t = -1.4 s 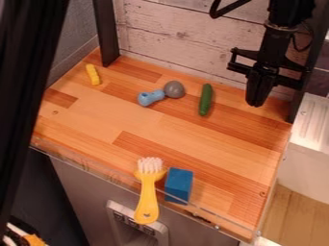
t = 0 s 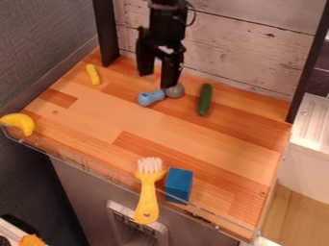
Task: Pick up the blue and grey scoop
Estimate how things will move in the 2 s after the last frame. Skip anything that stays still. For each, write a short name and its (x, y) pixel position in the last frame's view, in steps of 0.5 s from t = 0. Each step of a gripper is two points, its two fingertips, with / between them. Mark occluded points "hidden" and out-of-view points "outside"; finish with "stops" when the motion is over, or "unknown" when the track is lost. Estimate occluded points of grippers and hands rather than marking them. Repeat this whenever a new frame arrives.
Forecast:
blue and grey scoop: (162, 93) (162, 93) (162, 93) (164, 91) (166, 88)
black robot gripper: (145, 74)/(168, 87) (141, 80)/(164, 92) (145, 87)/(166, 100) (156, 91)/(170, 101) (160, 91)/(171, 97)

